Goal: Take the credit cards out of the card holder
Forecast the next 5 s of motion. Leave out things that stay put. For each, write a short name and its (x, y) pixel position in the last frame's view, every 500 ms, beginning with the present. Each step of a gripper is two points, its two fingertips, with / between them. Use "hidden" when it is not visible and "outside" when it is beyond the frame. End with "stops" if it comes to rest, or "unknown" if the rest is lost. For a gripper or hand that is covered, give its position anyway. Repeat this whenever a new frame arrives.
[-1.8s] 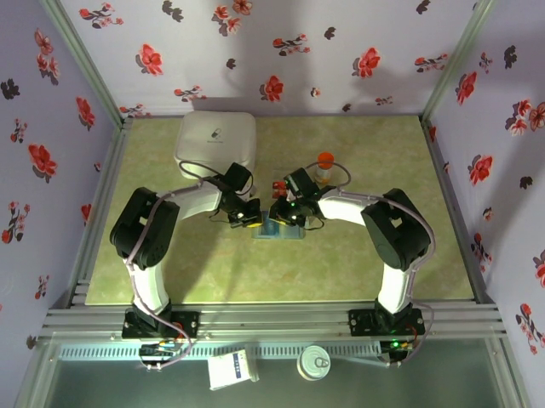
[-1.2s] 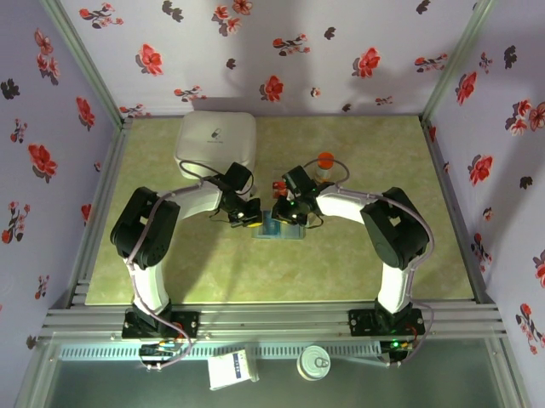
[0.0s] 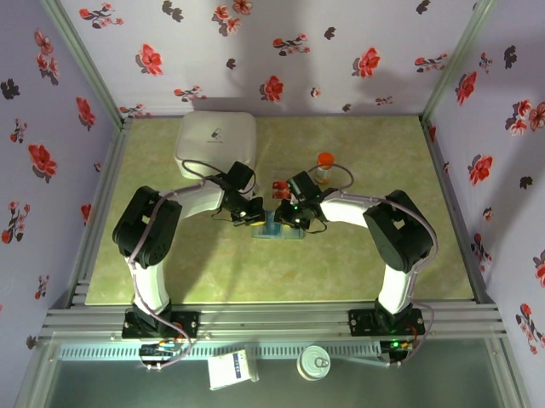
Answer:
blue credit card: (272, 224) (272, 224) (272, 224) (276, 223) (283, 216) (292, 205) (300, 195) (293, 180) (289, 172) stops
robot's left gripper: (263, 222)/(263, 222) (263, 222)/(263, 222) (263, 223)/(263, 223) (262, 222)/(262, 222) (258, 223)/(258, 223) (256, 220)/(256, 220) (251, 216)/(251, 216) (249, 223)/(249, 223) (248, 229)/(248, 229) stops
robot's right gripper: (277, 220)/(282, 222) (277, 221)/(281, 222) (276, 220)/(279, 221) (282, 219)/(283, 219) (288, 217)/(288, 217) (292, 204)/(292, 204) (299, 190)/(299, 190) (290, 167)/(290, 167) (290, 170)/(290, 170) (287, 177)/(288, 174) (289, 170)/(290, 165)

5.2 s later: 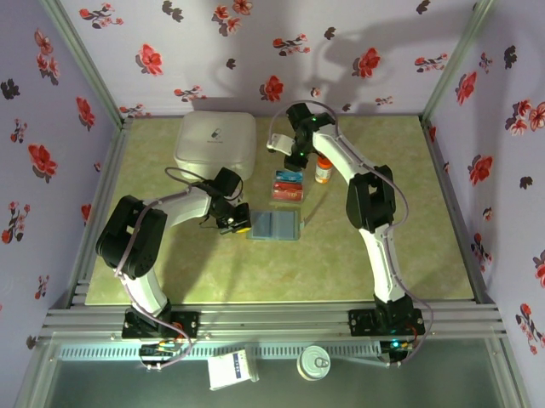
robot's left gripper: (248, 228)/(248, 228) (249, 228)/(249, 228) (251, 228)/(251, 228) (252, 229)/(252, 229) (249, 224)/(249, 224) (249, 227)/(249, 227) (249, 227)/(249, 227) (249, 227)/(249, 227) (248, 227)/(248, 227) (250, 220)/(250, 220) (254, 216)/(258, 215)
robot's right gripper: (290, 167)/(291, 162) (291, 167)/(293, 160) (282, 164)/(288, 159) (278, 197)/(283, 196) (271, 218)/(277, 219) (264, 218)/(271, 220) (264, 222)/(269, 224) (262, 221)/(268, 223) (265, 222)/(271, 224) (269, 223)/(272, 223) (270, 222)/(272, 223)

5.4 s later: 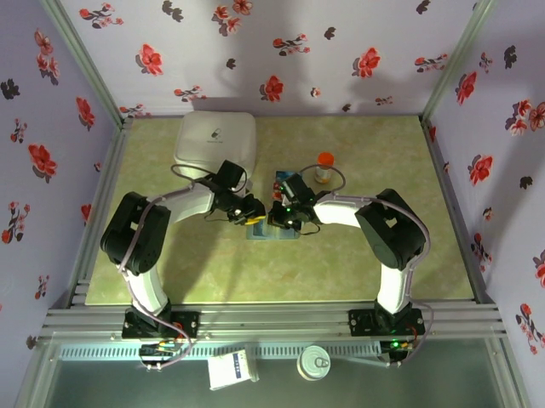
robot's left gripper: (259, 219)/(264, 217) (262, 222)/(264, 221) (263, 220)/(266, 219) (272, 215)/(276, 213) (280, 215)/(287, 212) (276, 216)/(283, 213) (263, 219)/(266, 217) (259, 221)/(261, 220) (258, 222)/(260, 221) (256, 222)/(258, 221) (255, 223)/(255, 223)
robot's right gripper: (270, 222)/(271, 222) (269, 221)/(272, 222) (275, 214)/(279, 216) (285, 213)/(290, 215) (295, 209)/(301, 211) (289, 215)/(294, 217) (271, 219)/(275, 221) (269, 225)/(273, 226) (271, 225)/(275, 227) (272, 225)/(276, 227) (268, 217)/(273, 219)

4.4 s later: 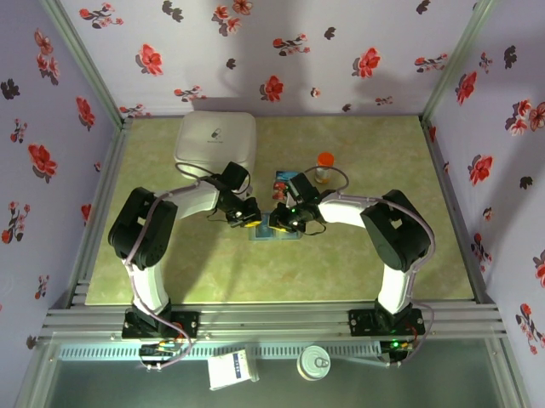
robot's left gripper: (257, 223)/(259, 222) (255, 222)/(255, 221) (255, 226)/(255, 226) (251, 225)/(251, 225) (246, 225)/(246, 225) (248, 222)/(250, 221) (251, 226)/(251, 226) (247, 227)/(247, 227) (246, 221)/(246, 221) (251, 222)/(251, 222) (250, 225)/(250, 225)
robot's right gripper: (272, 225)/(276, 227) (269, 219)/(274, 220) (268, 218)/(272, 220) (267, 219)/(272, 221) (267, 219)/(272, 221) (268, 220)/(273, 221) (269, 220)/(274, 222) (269, 220)/(274, 222) (267, 219)/(272, 221) (263, 218)/(268, 220) (262, 220)/(266, 221)

